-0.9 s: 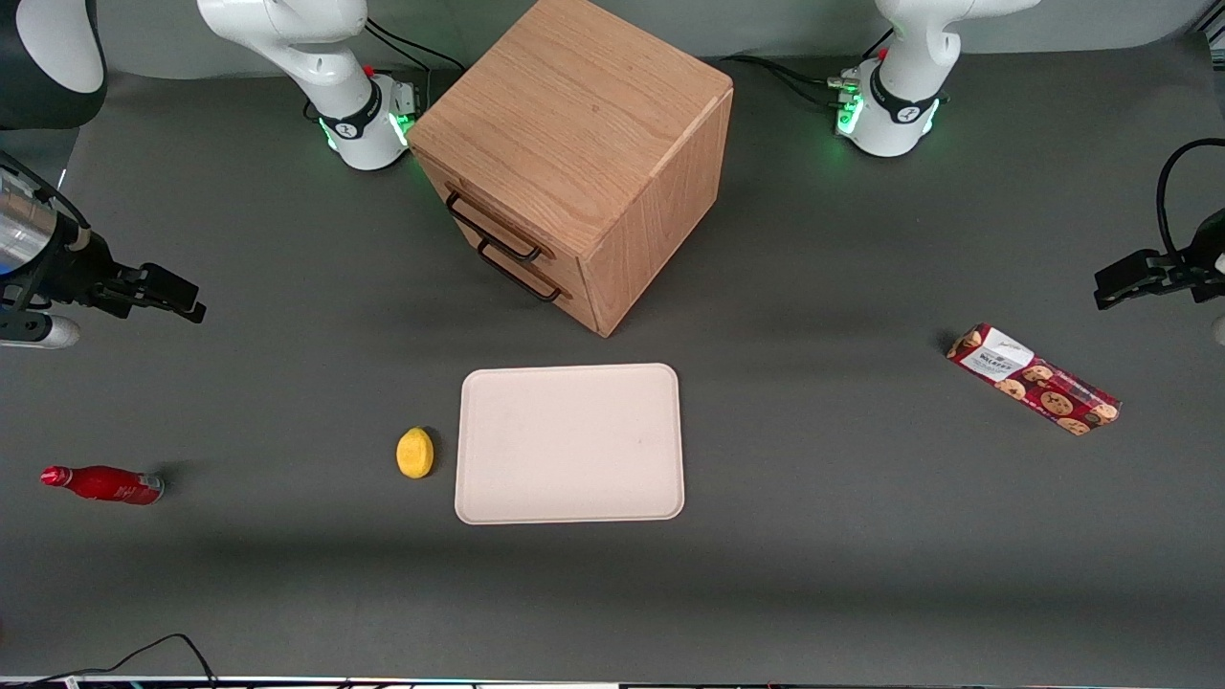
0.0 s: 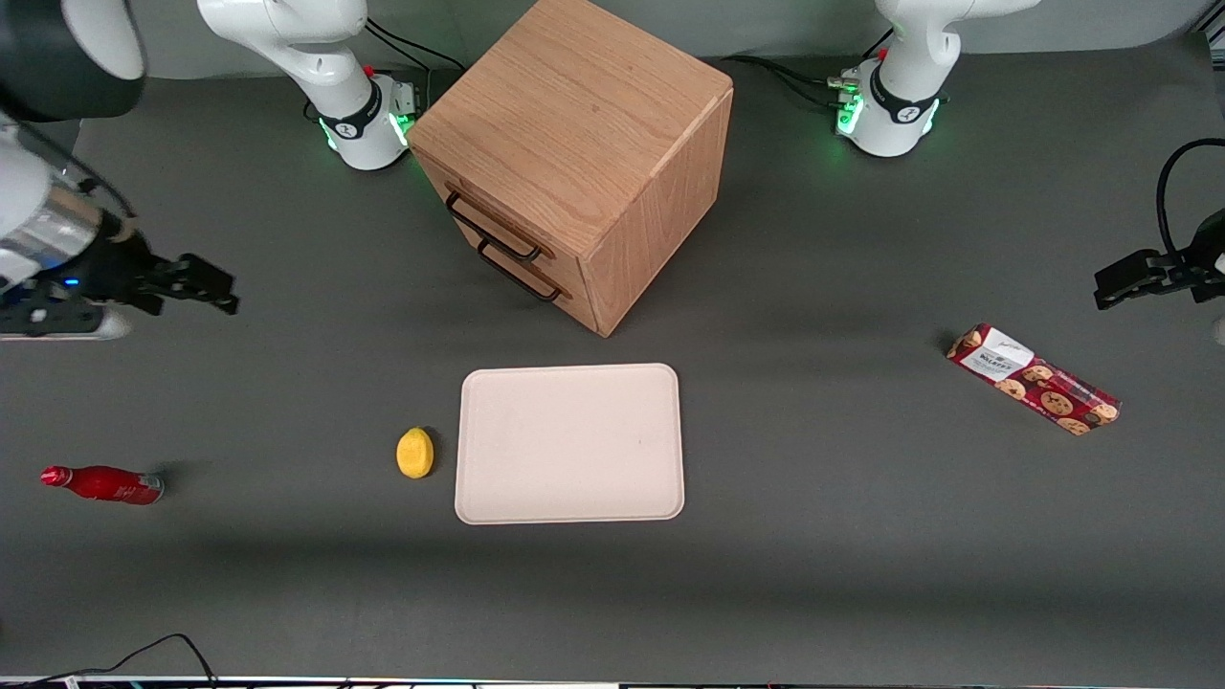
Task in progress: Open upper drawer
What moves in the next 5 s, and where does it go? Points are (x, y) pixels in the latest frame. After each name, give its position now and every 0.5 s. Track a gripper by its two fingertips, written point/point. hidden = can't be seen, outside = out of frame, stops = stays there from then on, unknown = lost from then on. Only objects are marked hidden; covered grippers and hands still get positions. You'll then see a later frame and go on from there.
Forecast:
wooden upper drawer with black handle: (569, 155) (569, 155) (569, 155) (569, 155) (569, 155) (569, 155) (569, 155) (569, 155) (564, 161) (560, 166) (548, 178)
gripper: (162, 309)/(232, 309) (295, 295)/(360, 265) (367, 291)/(414, 245) (421, 278)/(459, 229) (436, 276)/(470, 227) (450, 271)/(482, 223) (460, 273)/(491, 226) (464, 281)/(495, 234) (463, 285)/(494, 239) (462, 292)/(494, 247) (444, 304)/(478, 259)

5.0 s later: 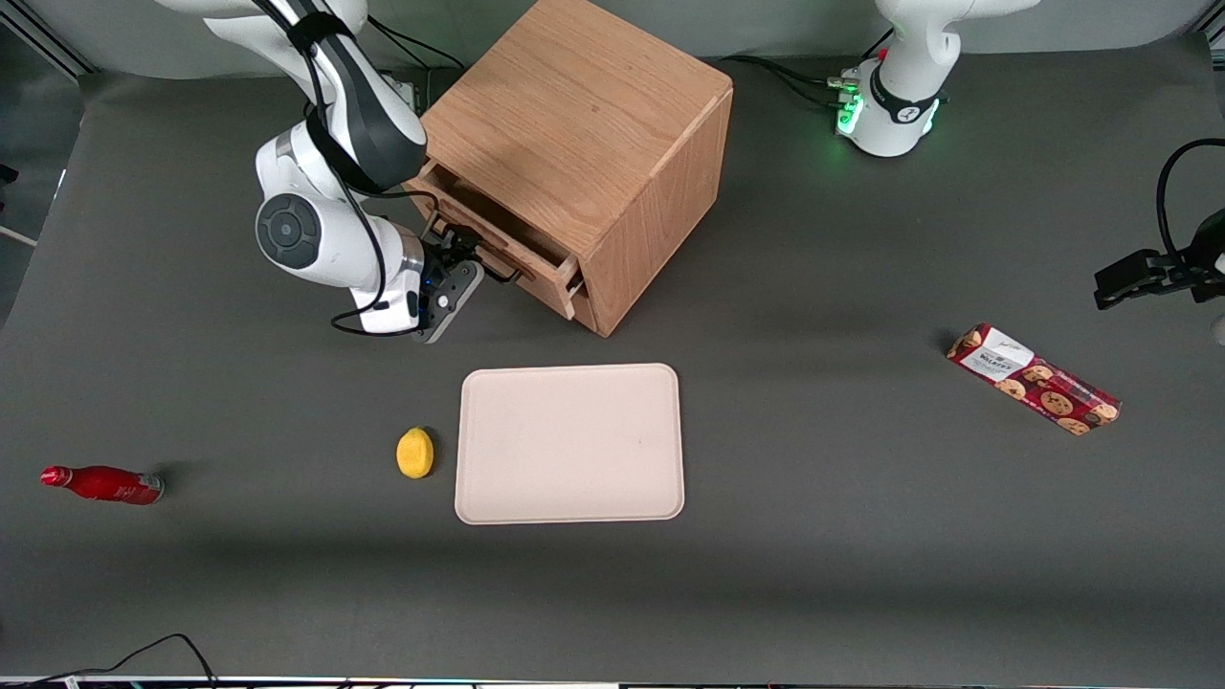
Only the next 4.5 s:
wooden upper drawer with black handle: (547, 178) (529, 201) (509, 223) (490, 244) (475, 261) (462, 275) (456, 283) stops
gripper: (444, 304)/(478, 259) (418, 328)/(455, 285) (390, 351)/(431, 310) (368, 373)/(412, 333) (353, 388)/(399, 349) (318, 405)/(366, 368) (316, 408)/(365, 371) (306, 405)/(356, 367) (236, 379)/(297, 344) (117, 293)/(191, 284)

